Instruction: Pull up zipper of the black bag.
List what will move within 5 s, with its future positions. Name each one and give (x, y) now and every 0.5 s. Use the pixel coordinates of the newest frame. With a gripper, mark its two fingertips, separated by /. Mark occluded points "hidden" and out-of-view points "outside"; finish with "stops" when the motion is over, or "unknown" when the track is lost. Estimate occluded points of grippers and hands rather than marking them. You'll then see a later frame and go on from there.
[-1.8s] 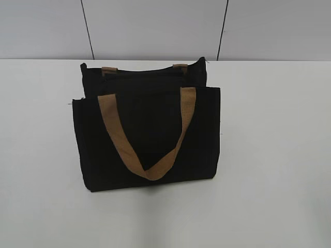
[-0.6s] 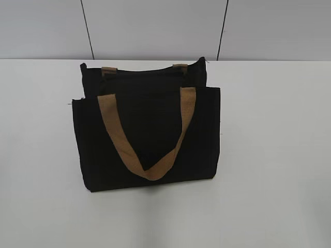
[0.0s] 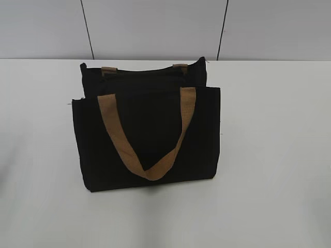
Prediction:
robot's left gripper: outside (56, 130)/(68, 139) (92, 131)/(101, 139) (108, 131)/(108, 132) (90, 113)/(90, 114) (50, 68)/(51, 69) (46, 43)/(47, 44) (48, 46)/(49, 47) (48, 46)/(49, 47) (48, 45)/(49, 46) (54, 55)/(54, 56)
robot's right gripper: outside outside outside outside outside outside outside outside (250, 70)/(280, 62) (108, 67)/(136, 56) (88, 89)/(104, 81)

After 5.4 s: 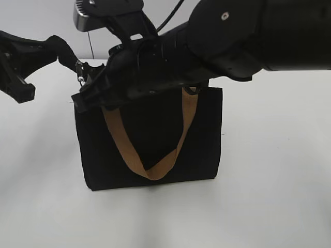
robot's left gripper: (55, 52)/(56, 53) (56, 50)/(57, 50) (51, 50)/(51, 51) (53, 48)/(54, 48) (54, 47)/(55, 48) (51, 48)/(52, 49) (30, 45)/(31, 45) (25, 43)/(26, 43) (30, 52)/(31, 53) (32, 65)/(38, 69) (24, 97)/(49, 105)
robot's right gripper: (85, 94)/(99, 87) (74, 81)/(88, 75) (71, 87)/(85, 81) (72, 84)/(86, 77) (82, 87)/(86, 85) (85, 84)/(85, 84) (96, 66)/(96, 66) (132, 77)/(132, 77) (198, 74)/(198, 74) (222, 80)/(224, 78) (231, 66)/(252, 49)

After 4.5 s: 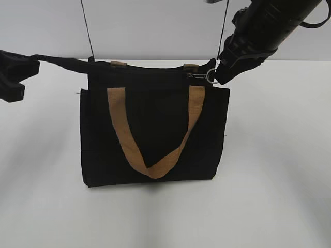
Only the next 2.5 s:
black tote bag with brown handles: (153, 124) (149, 125) (146, 126) stops
robot's left gripper: (33, 65)/(38, 67) (22, 95)/(48, 103) (10, 115)/(38, 126) outside outside outside
robot's right gripper: (222, 80)/(224, 79) (230, 67)/(251, 50) (291, 98)/(317, 74) (265, 152)/(283, 114) outside outside

